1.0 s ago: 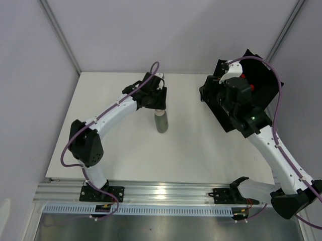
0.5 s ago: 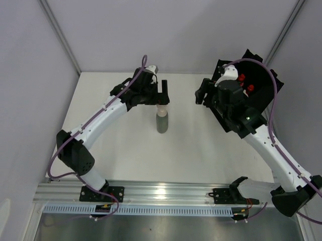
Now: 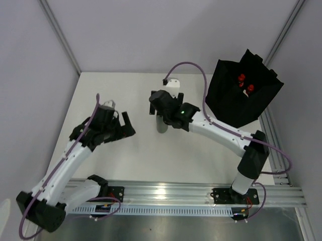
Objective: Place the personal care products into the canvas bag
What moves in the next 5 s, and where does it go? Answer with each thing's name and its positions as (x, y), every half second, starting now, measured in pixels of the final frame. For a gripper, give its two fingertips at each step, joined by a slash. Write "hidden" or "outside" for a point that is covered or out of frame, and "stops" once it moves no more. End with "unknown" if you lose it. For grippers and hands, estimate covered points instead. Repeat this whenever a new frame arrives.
grey-green bottle: (162, 120) (162, 120) (161, 120) (164, 119) (190, 78) (252, 55) (248, 67) hidden hidden hidden hidden
robot's left gripper: (117, 136)/(134, 131) (112, 152)/(128, 145) (111, 150)/(128, 143) (111, 149)/(128, 143) (117, 144)/(133, 138) (119, 138)/(135, 132) (123, 136)/(139, 130) (123, 136)/(139, 130) (124, 137)/(140, 130) (122, 138)/(138, 131) (121, 139)/(137, 131)
robot's right gripper: (155, 106)/(172, 107) (154, 109)/(170, 109) (156, 109)/(164, 108) (160, 105)/(168, 104) (189, 59)/(200, 59) (263, 19)/(276, 23) (252, 44)/(262, 47) (233, 74)/(241, 76) (231, 72)/(239, 73) (229, 81)/(237, 82) (229, 78)/(239, 80)

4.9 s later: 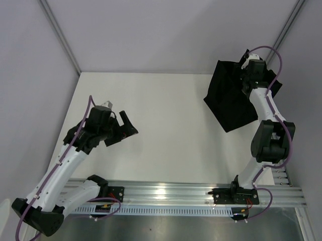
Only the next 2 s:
robot's left gripper: (121, 139)/(137, 131) (120, 138)/(136, 131) (121, 122)/(136, 117) (121, 134)/(135, 131) (123, 133)/(137, 130)
robot's right gripper: (229, 80)/(239, 82) (234, 69)/(247, 73) (193, 73)/(211, 72) (181, 109)/(196, 110) (177, 111)/(193, 110)

